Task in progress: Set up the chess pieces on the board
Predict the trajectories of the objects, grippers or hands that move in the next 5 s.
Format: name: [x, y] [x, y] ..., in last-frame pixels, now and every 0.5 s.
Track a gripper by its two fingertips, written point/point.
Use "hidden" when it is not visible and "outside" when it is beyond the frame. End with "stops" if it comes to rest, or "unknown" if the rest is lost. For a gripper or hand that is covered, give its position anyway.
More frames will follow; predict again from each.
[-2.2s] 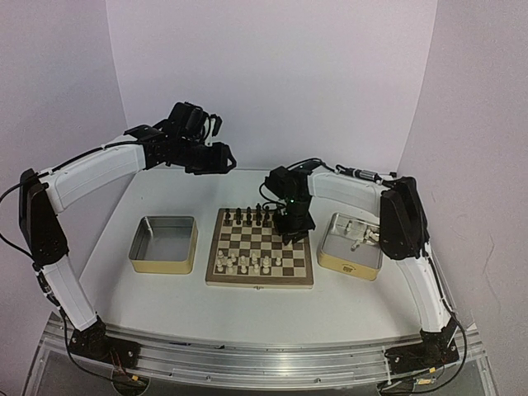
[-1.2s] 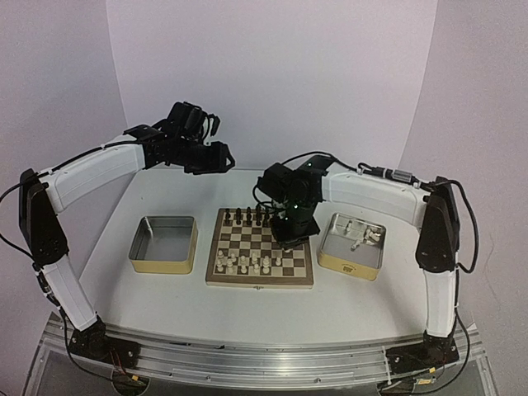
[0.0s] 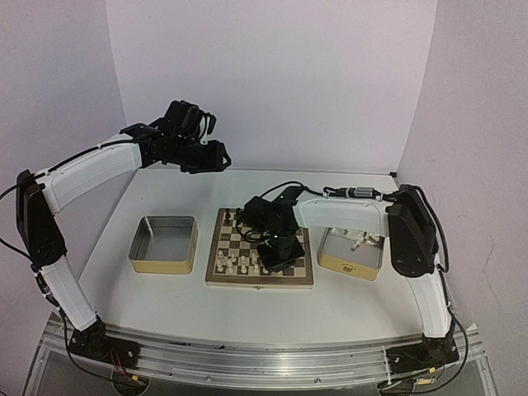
robot's left gripper: [213, 164]/[229, 163] [212, 164]/[228, 163] [212, 164]/[228, 162] [214, 164]/[229, 163] [227, 171]/[242, 169] [274, 179]/[288, 178] [280, 176]/[294, 174] [281, 177]/[295, 175] [284, 179]/[298, 176] [288, 187]/[301, 183] [288, 189]/[301, 184]
robot's right gripper: [278, 269]/[280, 269] [276, 269]/[279, 268] [275, 270]/[281, 267] [276, 262]/[284, 260] [320, 226]/[330, 225] [352, 230]/[361, 232] [353, 240]/[361, 243] [354, 242]/[356, 242] [349, 245]/[350, 246] [343, 245]/[353, 246] [346, 251]/[356, 252]

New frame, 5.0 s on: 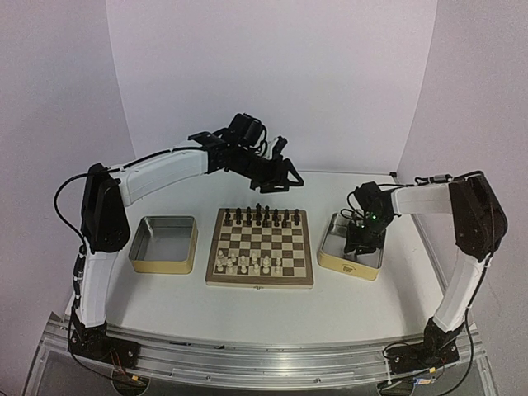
white chess pawn: [350, 252] [349, 252] [349, 253] [341, 229] [318, 208] [301, 212] [300, 211] [299, 210] [298, 211] [293, 209] [288, 197]
robot's left gripper: [288, 189]/[301, 184] [289, 192]/[302, 186] [288, 191]/[301, 185] [289, 191]/[301, 181] [293, 206]/[302, 193] [292, 208]/[300, 196] [296, 211]/[303, 201] [298, 212]/[302, 204] [299, 212]/[301, 209] [296, 208]/[297, 205] [283, 195]/[284, 192]
robot's right gripper: [346, 251]/[356, 252] [347, 249]/[352, 250] [347, 252]/[350, 252] [344, 227]/[347, 228] [316, 207]/[318, 207] [304, 216]/[305, 216] [301, 215]/[303, 215] [302, 214]/[304, 214] [300, 216]/[302, 216] [297, 212]/[308, 211] [300, 199]/[309, 198]

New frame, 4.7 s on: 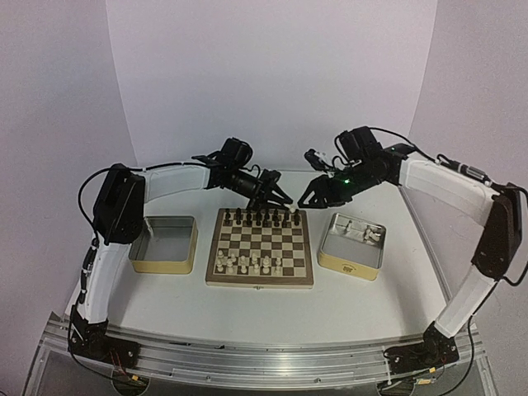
white chess pawn: [290, 208] [287, 192] [286, 183] [285, 180] [285, 178] [285, 177] [285, 177] [293, 185] [309, 211] [301, 232] [294, 252]
robot's left gripper: [289, 206]/[290, 203] [285, 189]/[286, 186] [286, 184]/[287, 180] [287, 179]/[287, 176] [287, 179]/[287, 175] [287, 178]/[287, 174] [287, 178]/[287, 174] [267, 180]/[270, 167] [241, 153]/[248, 142] [230, 164]/[238, 154] [229, 165]/[237, 156]
robot's right gripper: [299, 205]/[309, 204] [296, 192]/[304, 191] [292, 184]/[299, 184] [289, 185]/[295, 186] [289, 183]/[292, 184] [287, 179]/[291, 180] [288, 178]/[290, 179] [298, 186]/[300, 187] [308, 210]/[311, 210] [297, 255]/[301, 255] [291, 255]/[295, 255]

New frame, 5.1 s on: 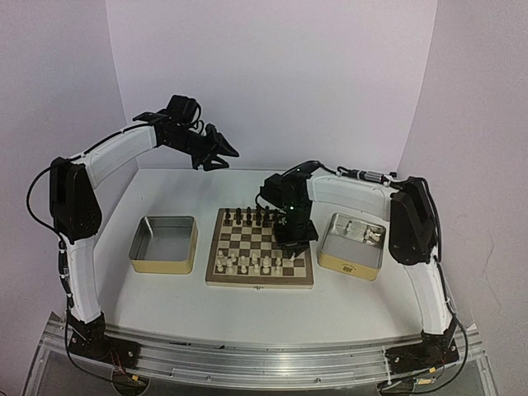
robot's left gripper: [228, 165]/[237, 156] [228, 165]/[236, 155] [228, 165]/[236, 155] [228, 165]/[236, 155] [228, 165]/[236, 155] [230, 166]/[239, 157] [251, 173]/[260, 164] stops
robot's right gripper: [290, 256]/[294, 256] [288, 259]/[291, 259] [286, 260]/[290, 259] [285, 260]/[291, 259] [283, 255]/[292, 254] [305, 227]/[314, 227] [352, 220]/[359, 222] [347, 225]/[354, 228] [347, 227]/[353, 229] [349, 224]/[352, 224] [352, 220]/[354, 221]

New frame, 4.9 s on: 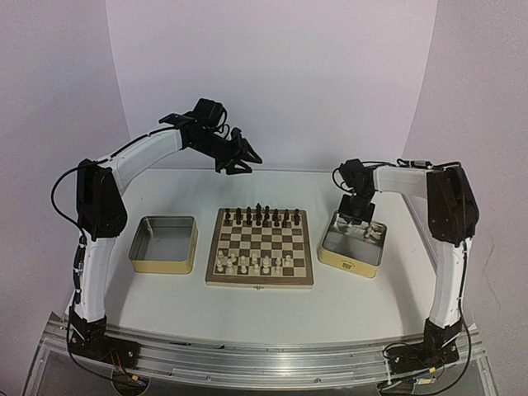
white chess knight: [350, 223] hidden hidden hidden hidden hidden hidden hidden hidden hidden [289, 270]
robot's left gripper: [251, 170]/[260, 162] [245, 170]/[253, 162] [240, 170]/[250, 161] [238, 169]/[247, 161] [237, 169]/[246, 161] [237, 169]/[246, 161] [236, 171]/[245, 163] [236, 170]/[245, 163] [236, 170]/[245, 162] [236, 169]/[245, 161] [243, 169]/[252, 161]
robot's right gripper: [351, 222]/[353, 222] [339, 220]/[341, 220] [303, 260]/[305, 259] [292, 268]/[294, 267] [288, 270]/[290, 269] [288, 270]/[290, 269] [287, 271]/[291, 270] [286, 273]/[293, 270] [286, 272]/[294, 270] [284, 270]/[295, 267] [313, 216]/[326, 214]

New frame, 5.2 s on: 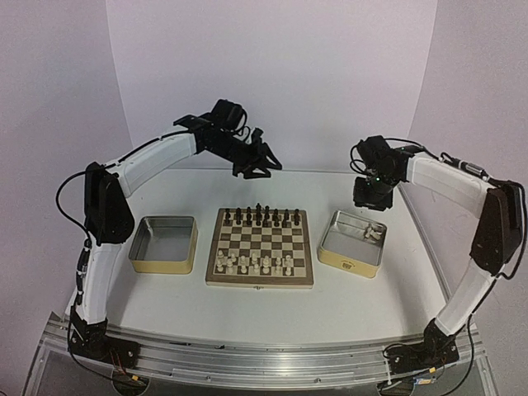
white chess pawn: [368, 232] [368, 232] [368, 234] [367, 236] [366, 237] [360, 241] [362, 255] [361, 257] [354, 242] [346, 226] [331, 220]
white chess rook: [375, 235] [375, 235] [375, 235] [375, 235] [373, 237] [370, 244] hidden hidden hidden [347, 257] [347, 257]
robot's left gripper: [270, 175]/[280, 168] [278, 184]/[288, 177] [279, 183]/[289, 175] [279, 183]/[289, 176] [279, 182]/[289, 175] [279, 182]/[289, 175] [279, 185]/[289, 177] [280, 186]/[289, 178] [307, 212]/[316, 203] [314, 224]/[322, 216] [312, 212]/[318, 200]
robot's right gripper: [356, 205]/[368, 207] [366, 227]/[375, 230] [363, 235]/[370, 237] [364, 235]/[370, 237] [364, 235]/[367, 236] [360, 237]/[362, 237] [355, 249]/[357, 250] [355, 245]/[357, 246] [348, 240]/[350, 241] [346, 229]/[348, 230] [333, 223]/[335, 223]

